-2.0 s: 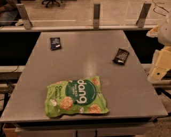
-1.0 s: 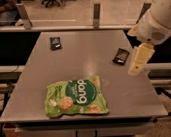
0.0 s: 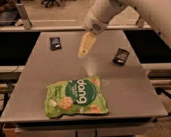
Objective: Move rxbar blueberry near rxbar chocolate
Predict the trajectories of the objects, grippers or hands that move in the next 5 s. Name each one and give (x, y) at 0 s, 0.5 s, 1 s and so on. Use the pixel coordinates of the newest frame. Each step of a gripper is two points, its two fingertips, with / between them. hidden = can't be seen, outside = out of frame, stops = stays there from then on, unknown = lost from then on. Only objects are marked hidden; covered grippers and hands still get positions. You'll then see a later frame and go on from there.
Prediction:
dark blue rxbar blueberry bar: (55, 44) (55, 44) (55, 44) (55, 44) (55, 44) (55, 44) (55, 44) (54, 44) (53, 44) (53, 38) (52, 35)
robot gripper: (81, 57)/(82, 27) (77, 57)/(79, 28) (70, 56)/(74, 29) (63, 54)/(69, 30) (58, 52)/(66, 30) (54, 50)/(63, 31) (49, 49)/(59, 32) (48, 48)/(56, 36) (48, 47)/(53, 40) (49, 40)/(51, 36) (49, 37)/(51, 32)

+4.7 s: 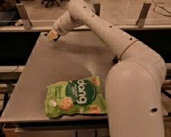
dark blue rxbar blueberry bar: (52, 36) (53, 34) (54, 35) (60, 35) (74, 34) (86, 35) (99, 35) (104, 41) (106, 46) (106, 50) (107, 52)
robot gripper: (48, 38)/(51, 33) (49, 36)/(51, 31) (50, 37)/(53, 32) (56, 38)/(59, 32) (70, 37)/(72, 31) (83, 36)/(85, 31) (96, 36)/(99, 30) (101, 43)/(104, 36) (104, 48)/(106, 41) (104, 51)/(106, 44) (104, 55)/(110, 40)

